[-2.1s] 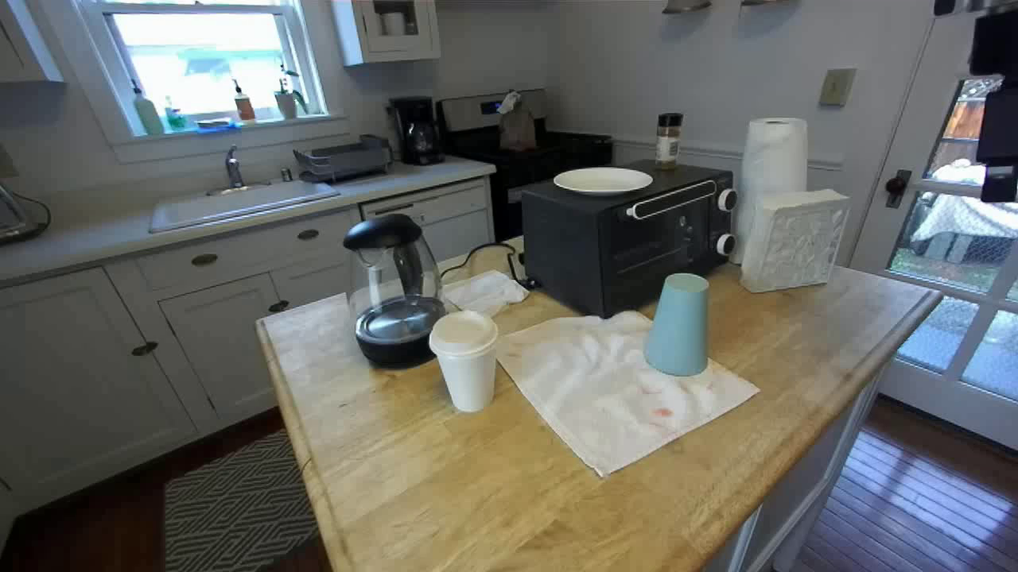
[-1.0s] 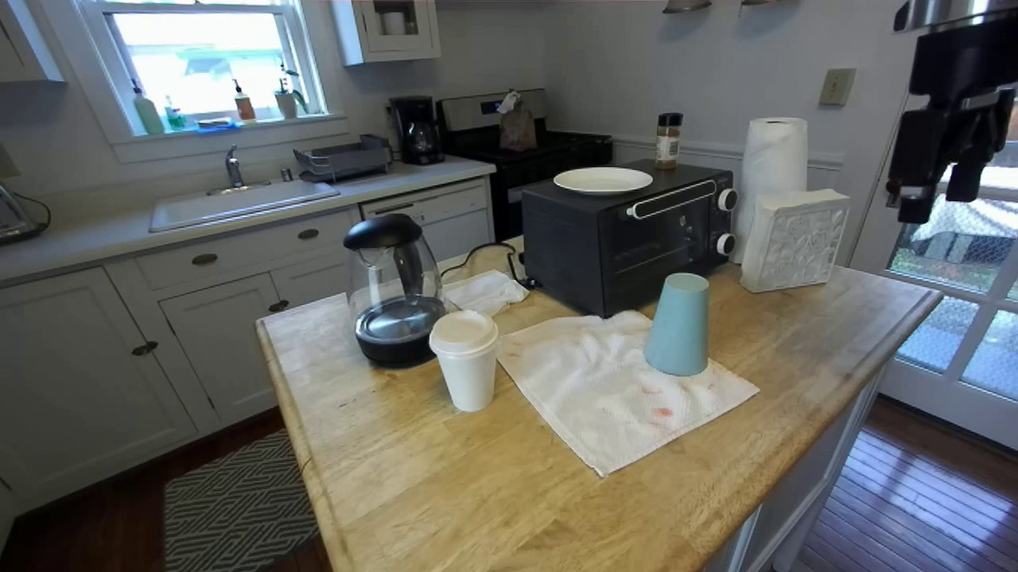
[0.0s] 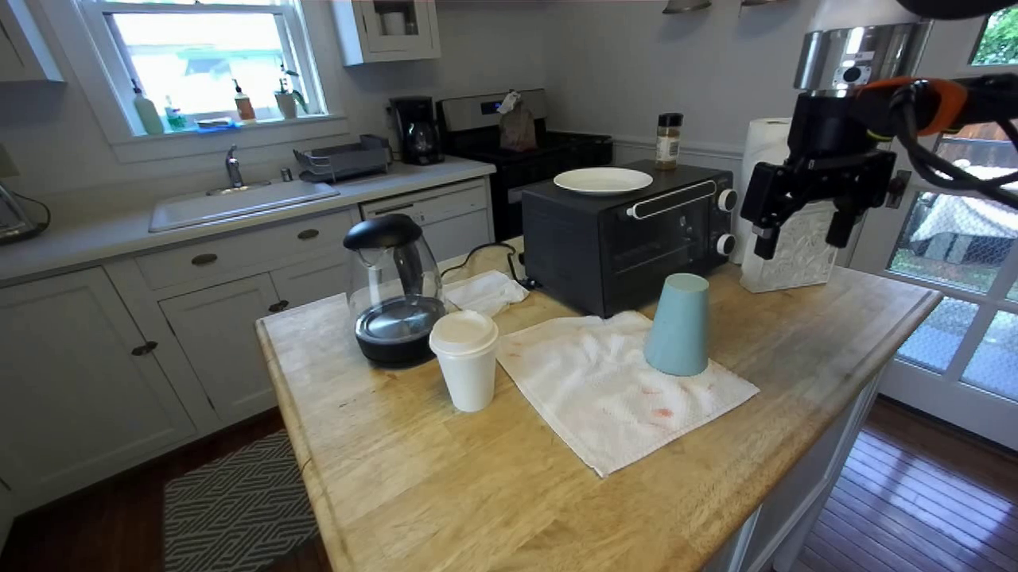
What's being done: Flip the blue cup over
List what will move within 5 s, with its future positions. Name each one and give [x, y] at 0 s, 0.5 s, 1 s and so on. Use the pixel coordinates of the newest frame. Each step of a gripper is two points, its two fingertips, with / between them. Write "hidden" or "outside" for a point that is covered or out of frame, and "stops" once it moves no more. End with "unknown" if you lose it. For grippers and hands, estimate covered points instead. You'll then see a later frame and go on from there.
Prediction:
blue cup: [679, 326] [679, 326] [679, 326] [679, 326] [679, 326] [679, 326] [679, 326] [677, 322] [679, 317] [687, 310] [695, 303]
gripper: [833, 244]/[766, 255] [817, 248]/[753, 259] [774, 258]/[713, 262] [744, 268]/[684, 267] [727, 277]/[667, 275] [716, 288]/[657, 285] [712, 299]/[655, 295] [708, 304]/[663, 301] [704, 288]/[657, 282] [718, 277]/[671, 274] [724, 281]/[676, 279]

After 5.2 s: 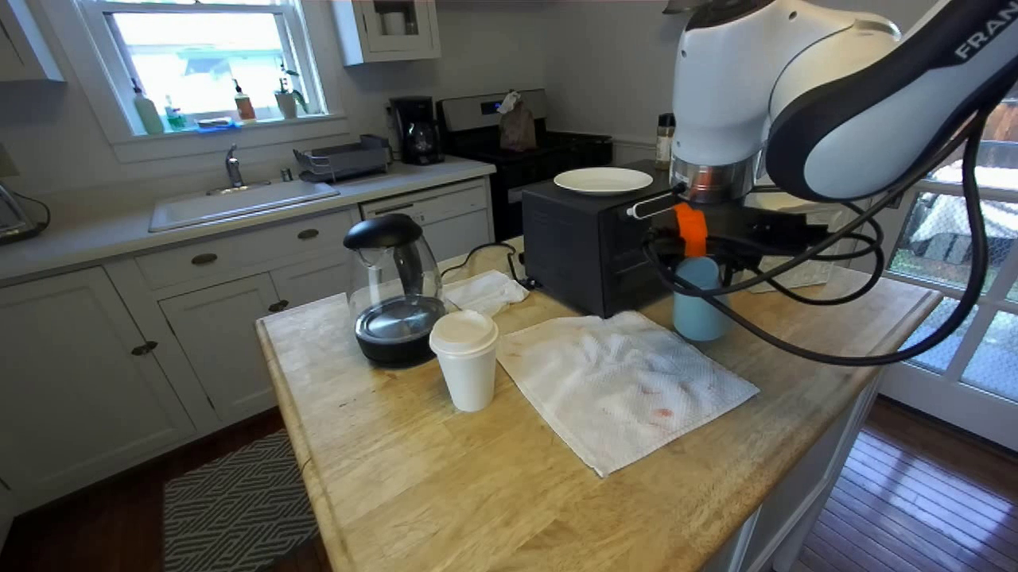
blue cup: [698, 300] [693, 308] [700, 343] [709, 361] [710, 361] [709, 361] [709, 361] [708, 363] [705, 364] [694, 359] [684, 334]
gripper: [722, 285]/[674, 282] [712, 295]/[665, 292] [716, 300]/[651, 298] [715, 293]/[651, 292] [744, 288]/[681, 288] [794, 303]/[726, 304] [824, 327]/[750, 321] [810, 355]/[735, 340] [783, 365]/[723, 349] [742, 360]/[721, 353] [724, 324]/[721, 323]

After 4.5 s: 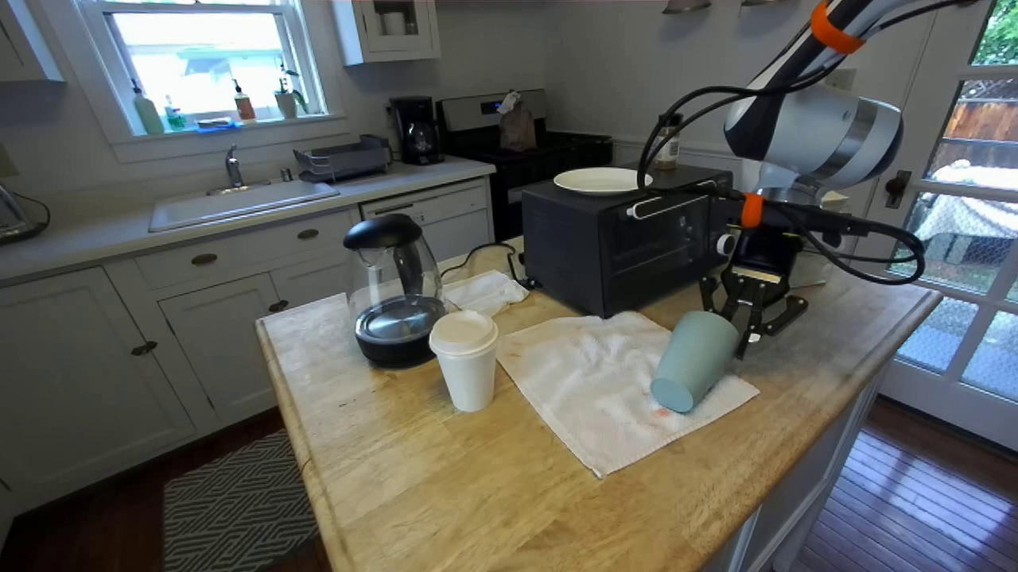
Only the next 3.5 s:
blue cup: [695, 361] [684, 336] [685, 309] [699, 296] [708, 292] [715, 292] [722, 297] [722, 297]
gripper: [744, 361]/[721, 354] [724, 328]/[721, 327] [722, 290]/[718, 289] [731, 273]/[727, 273] [744, 262]/[740, 261] [748, 269]/[744, 268] [762, 274]/[731, 267] [784, 247]/[721, 234]

